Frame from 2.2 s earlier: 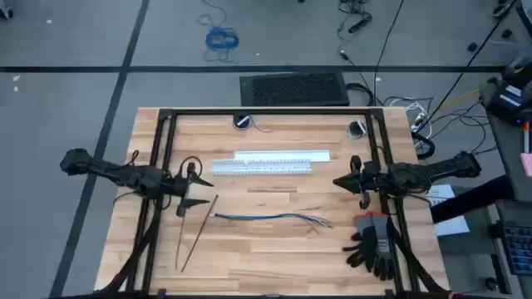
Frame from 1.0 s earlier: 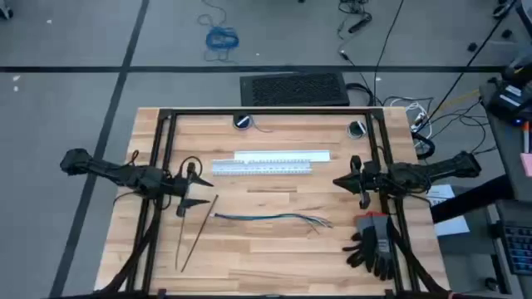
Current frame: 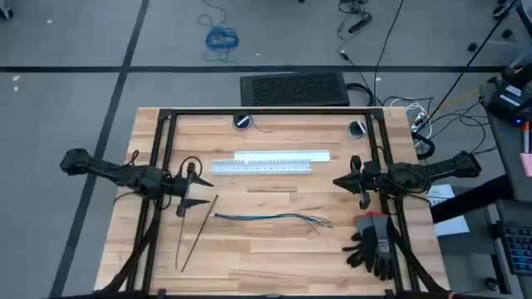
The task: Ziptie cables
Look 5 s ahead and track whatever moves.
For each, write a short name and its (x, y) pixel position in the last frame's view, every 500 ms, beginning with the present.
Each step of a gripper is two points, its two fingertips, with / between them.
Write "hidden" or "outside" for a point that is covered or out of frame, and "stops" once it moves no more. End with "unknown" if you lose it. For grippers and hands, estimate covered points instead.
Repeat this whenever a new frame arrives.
black zip tie: (200, 233) (200, 233) (200, 233) (200, 233) (200, 233) (200, 233) (200, 233) (200, 233) (210, 222) (219, 211) (229, 200)
left gripper: (214, 186)/(210, 202) (205, 175)/(202, 192) (199, 167)/(196, 185) (204, 173)/(199, 190) (214, 168)/(215, 182) (220, 173)/(224, 182) (219, 204)/(212, 215) (213, 208)/(211, 210) (222, 197)/(221, 199) (232, 185)/(231, 187) (241, 174)/(241, 176)
right gripper: (332, 181)/(332, 183) (335, 176)/(335, 177) (336, 170)/(336, 172) (332, 165)/(332, 167) (323, 181)/(323, 183) (298, 181)/(298, 183) (298, 179)/(298, 180) (298, 179)/(298, 181) (292, 189)/(292, 190) (286, 198)/(287, 200) (280, 207)/(282, 209)

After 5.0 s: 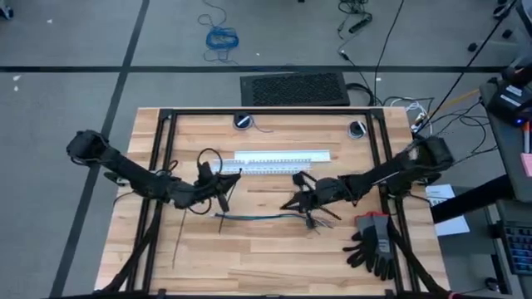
black zip tie: (229, 200) (222, 204) (218, 203) (220, 201) (232, 203) (244, 205) (246, 206) (251, 209) (262, 214) (272, 218) (270, 223)
multicolored cable bundle: (273, 218) (273, 218) (273, 218) (276, 216) (281, 215) (287, 214) (289, 214) (290, 214) (291, 214) (293, 214) (296, 217)
left gripper: (241, 174)/(241, 176) (232, 174)/(232, 176) (228, 172)/(228, 173) (229, 168)/(229, 170) (239, 171)/(239, 172) (250, 173)/(250, 175) (252, 174)/(252, 176) (257, 177)/(258, 179) (269, 184)/(270, 186) (279, 189)/(280, 191) (278, 194)/(278, 195)
right gripper: (280, 207)/(282, 209) (243, 209)/(244, 215) (236, 213)/(238, 221) (240, 213)/(241, 216) (244, 211)/(245, 214) (249, 209)/(249, 212) (250, 208)/(251, 214) (258, 211)/(259, 219) (278, 219)/(279, 229) (296, 227)/(296, 239) (302, 236)/(302, 246)

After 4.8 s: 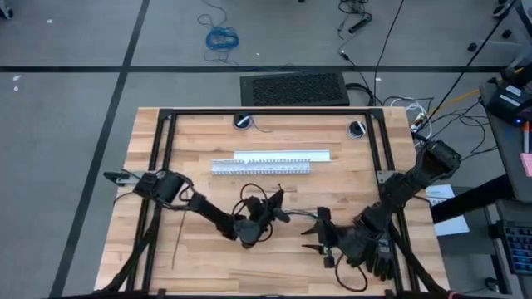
black zip tie: (272, 218) (267, 231) (270, 251) (273, 265) (277, 265) (278, 268) (277, 274) (277, 279) (277, 279) (279, 276) (282, 270)
multicolored cable bundle: (294, 215) (298, 220) (296, 229) stops
left gripper: (283, 189)/(283, 191) (270, 200)/(271, 202) (272, 219)/(273, 221) (276, 234)/(277, 235) (282, 235)/(283, 236) (284, 238)/(285, 240) (282, 244)/(283, 246) stops
right gripper: (301, 234)/(301, 245) (303, 238)/(304, 248) (308, 257)/(310, 267) (304, 278)/(307, 289) (294, 288)/(297, 297) outside outside outside outside outside (285, 278)/(285, 280)

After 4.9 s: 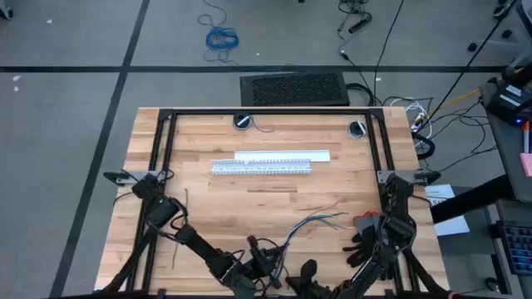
black zip tie: (283, 272) (278, 263) (269, 252) (272, 252) stops
left gripper: (285, 246)/(286, 248) (272, 248)/(273, 249) (264, 238)/(265, 239) (270, 240)/(270, 241) (272, 248)/(272, 249) stops
right gripper: (285, 278)/(286, 281) (283, 275)/(283, 277) (278, 256)/(279, 257) (281, 257)/(282, 259) stops

